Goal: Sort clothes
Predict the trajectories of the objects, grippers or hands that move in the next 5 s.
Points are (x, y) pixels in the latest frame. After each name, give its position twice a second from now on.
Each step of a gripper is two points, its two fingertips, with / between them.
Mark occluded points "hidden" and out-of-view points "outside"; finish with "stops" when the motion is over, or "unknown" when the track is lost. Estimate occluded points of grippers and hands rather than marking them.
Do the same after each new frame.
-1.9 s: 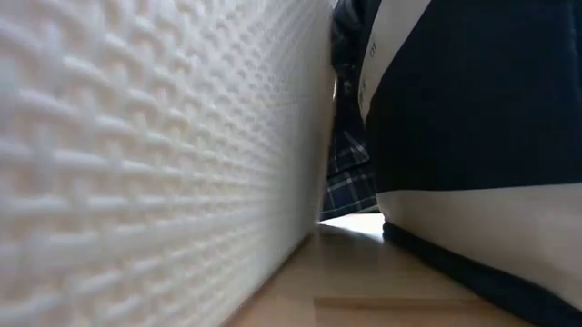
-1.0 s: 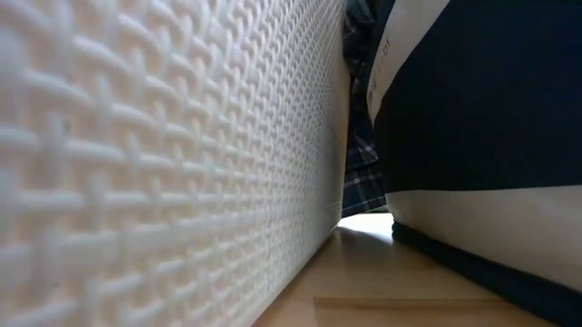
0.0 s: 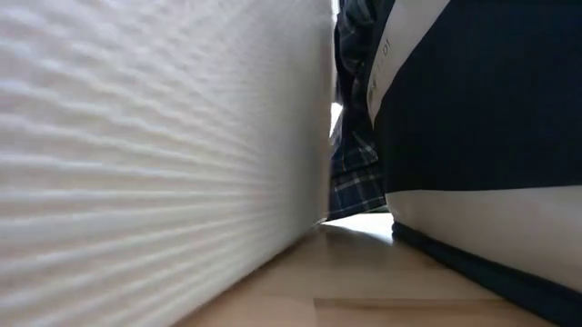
white woven plastic basket: (148, 145) (144, 144) (141, 144) (141, 144) (126, 139) (116, 136) stops
navy plaid shirt: (355, 118) (354, 118) (354, 118) (354, 118) (354, 118) (354, 118) (354, 118) (354, 118) (354, 75) (356, 25) (353, 19)
black robot gripper: outside outside outside outside (288, 45)/(259, 50) (299, 67)/(278, 70) (317, 105)/(311, 105) (336, 143)/(343, 139) outside outside outside

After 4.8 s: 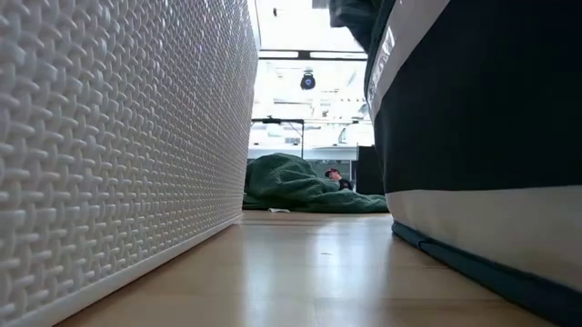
white woven plastic basket: (113, 135) (122, 138) (131, 140) (131, 140) (131, 140) (129, 139) (126, 137) (123, 135) (123, 135) (121, 132) (121, 130)
navy and white laundry hamper: (484, 145) (478, 148) (473, 150) stops
navy plaid shirt: (357, 15) (346, 26) (334, 38) (328, 29) stops
green towel: (298, 187) (298, 187) (298, 187) (298, 187) (298, 187) (298, 187) (298, 187) (298, 187) (298, 188) (298, 189) (314, 164)
black robot gripper: outside outside outside outside outside outside (320, 111)/(336, 108) (333, 126)/(346, 125) (307, 181)/(328, 185) (288, 180)/(310, 183) (308, 123)/(318, 124)

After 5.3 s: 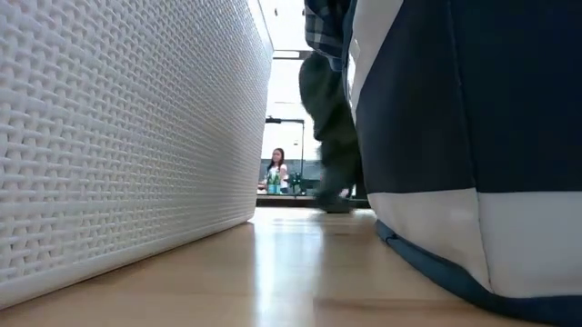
white woven plastic basket: (120, 130) (120, 130) (120, 130) (129, 133) (137, 136) stops

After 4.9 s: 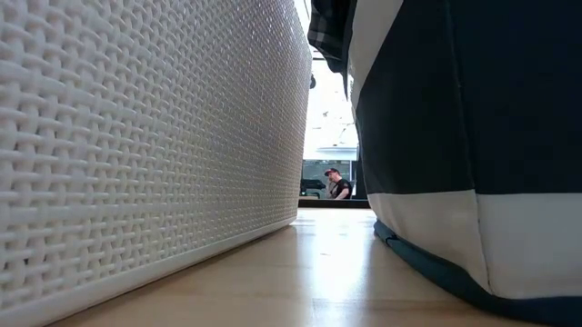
white woven plastic basket: (141, 138) (141, 138) (141, 138) (141, 138) (141, 138) (141, 138) (133, 145) (118, 145) (113, 145) (103, 144) (86, 142)

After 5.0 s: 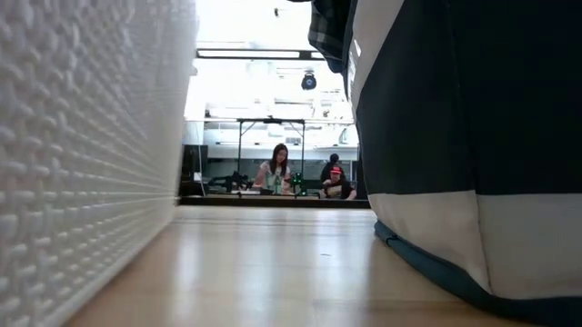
white woven plastic basket: (86, 142) (73, 140) stops

